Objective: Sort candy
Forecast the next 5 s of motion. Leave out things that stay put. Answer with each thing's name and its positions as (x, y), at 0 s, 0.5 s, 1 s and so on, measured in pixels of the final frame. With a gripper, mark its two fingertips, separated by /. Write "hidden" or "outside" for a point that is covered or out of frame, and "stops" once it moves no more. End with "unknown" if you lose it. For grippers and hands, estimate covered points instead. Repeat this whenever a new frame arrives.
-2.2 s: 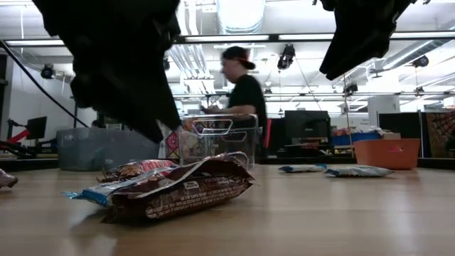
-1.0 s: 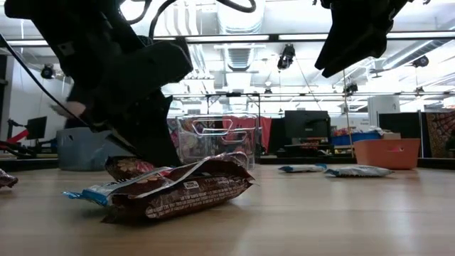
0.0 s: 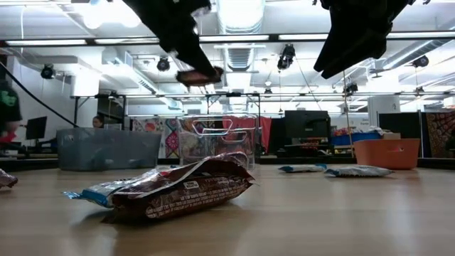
brown candy packet: (199, 76) (209, 104) (228, 144) (232, 155) stops
white and blue candy bar: (359, 171) (359, 171) (359, 171) (359, 171) (359, 171) (359, 171) (359, 171) (358, 170) (358, 170) (317, 120) (280, 66)
robot's left gripper: (213, 74)/(213, 74) (221, 103)/(221, 103) (224, 107)/(224, 108) (223, 94)/(224, 93) (222, 71)/(220, 69) (204, 49)/(201, 45) (198, 15)/(193, 7) (202, 13)/(198, 4) (204, 22)/(201, 14) (219, 48)/(219, 40) (244, 60)/(252, 43)
robot's right gripper: (318, 69)/(324, 75) (318, 74)/(324, 79) (320, 80)/(327, 85) (320, 80)/(327, 85) (331, 89)/(334, 93) (356, 122)/(353, 119) (357, 148)/(352, 142) (368, 170)/(363, 165) (367, 182)/(365, 179) (322, 133)/(321, 133) (278, 51)/(278, 52)

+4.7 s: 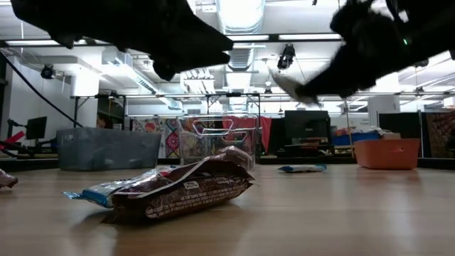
white and blue candy bar: (294, 88) (272, 50) (270, 59) (268, 68) (230, 70) (110, 84) (118, 107) (124, 132) (119, 159) hidden hidden
robot's left gripper: (228, 57)/(231, 45) (260, 54)/(269, 36) (261, 52)/(269, 43) (267, 46)/(267, 45) (235, 51)/(235, 51) (122, 76)/(123, 76) (128, 115)/(129, 115) (134, 119)/(135, 118) (132, 119)/(136, 118) (144, 106)/(148, 103) (145, 75)/(147, 72)
robot's right gripper: (296, 92)/(296, 92) (271, 51)/(271, 52) (269, 69)/(269, 70) (269, 70)/(270, 71) (271, 73)/(278, 76) (271, 73)/(278, 77) (272, 77)/(279, 81) (273, 77)/(280, 83) (273, 77)/(279, 83) (272, 74)/(280, 84) (279, 86)/(285, 101)

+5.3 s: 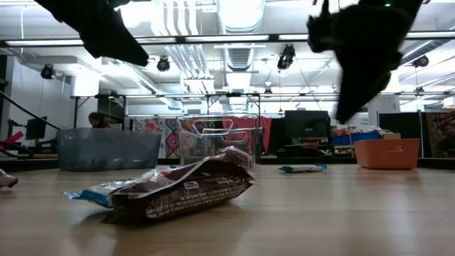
pink candy bar: hidden hidden hidden hidden hidden (398, 127) (323, 108) (363, 126) (385, 141) (390, 152) (390, 152)
robot's left gripper: (146, 63)/(147, 59) (147, 69)/(148, 66) (149, 78)/(150, 76) (149, 79)/(151, 77) (154, 75)/(156, 72) (159, 83)/(161, 81) (157, 82)/(160, 80) (157, 84)/(160, 81) (157, 84)/(160, 82) (158, 84)/(160, 81) (161, 76)/(164, 73)
robot's right gripper: (337, 117)/(341, 122) outside outside outside outside (345, 110)/(345, 110) (305, 100)/(306, 100) (347, 121)/(348, 120) (371, 131)/(372, 130) (368, 133)/(376, 127) (350, 112)/(361, 109)

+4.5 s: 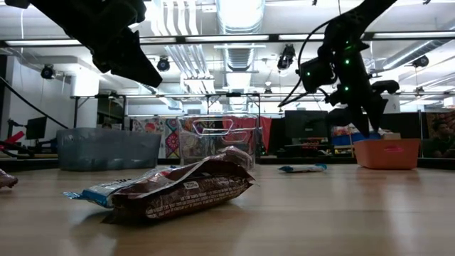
white and blue candy bar: (303, 169) (303, 169) (303, 169) (303, 169) (303, 169) (303, 168) (301, 159) (288, 129) (243, 71) (218, 52) (218, 55)
robot's left gripper: (158, 84)/(160, 81) (161, 76)/(164, 73) (165, 67)/(168, 64) (165, 67)/(168, 64) (165, 67)/(168, 64) (165, 68)/(167, 65) (165, 68)/(167, 64) (169, 63)/(171, 58) (179, 45)/(180, 36) (200, 45)/(205, 39) (208, 46)/(214, 41)
robot's right gripper: (368, 133)/(376, 127) (350, 112)/(361, 109) (309, 91)/(309, 92) (311, 131)/(305, 128) (310, 161)/(304, 156) (306, 175)/(301, 171) (302, 168)/(301, 168) (288, 129)/(288, 129) (244, 63)/(244, 63) (217, 50)/(217, 50) (219, 55)/(219, 55)

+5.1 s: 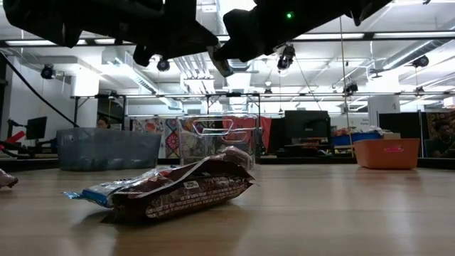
white and blue candy bar: (218, 55) (219, 54) (201, 57) (145, 85) (102, 119) hidden hidden hidden hidden hidden hidden
robot's left gripper: (209, 46)/(216, 41) (213, 44)/(213, 44) (204, 43)/(204, 43) (139, 77)/(139, 77) (105, 113)/(107, 114) (106, 112)/(111, 115) (122, 95)/(126, 96) (78, 59)/(73, 48) outside outside outside
robot's right gripper: (219, 55)/(219, 55) (219, 55)/(219, 55) (230, 52)/(240, 52) (243, 57)/(254, 58) (246, 64)/(257, 65) (247, 66)/(258, 68) (247, 66)/(258, 69) (260, 41)/(263, 53) (281, 16)/(278, 36) (285, 19)/(281, 39) (285, 19)/(281, 39)

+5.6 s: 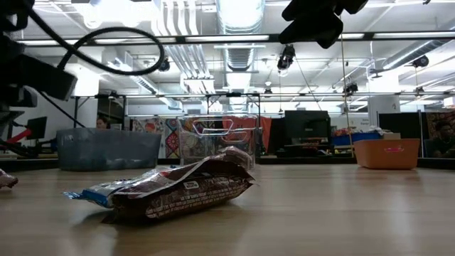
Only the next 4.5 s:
dark brown candy bar: hidden hidden (181, 86) (207, 106) (208, 140) (204, 158) stops
robot's left gripper: outside (65, 115)/(63, 116) (196, 80)/(197, 80) (222, 97)/(224, 97) (219, 112)/(223, 111) (218, 107)/(223, 106) (211, 74)/(213, 70) (156, 60)/(151, 48) (137, 99)/(140, 86) (155, 134)/(165, 122)
robot's right gripper: (285, 19)/(281, 39) (297, 36)/(292, 53) (335, 40)/(328, 60) (378, 51)/(367, 72) (382, 55)/(374, 76) (394, 58)/(387, 80) (425, 75)/(422, 93) (425, 76)/(419, 93) stops

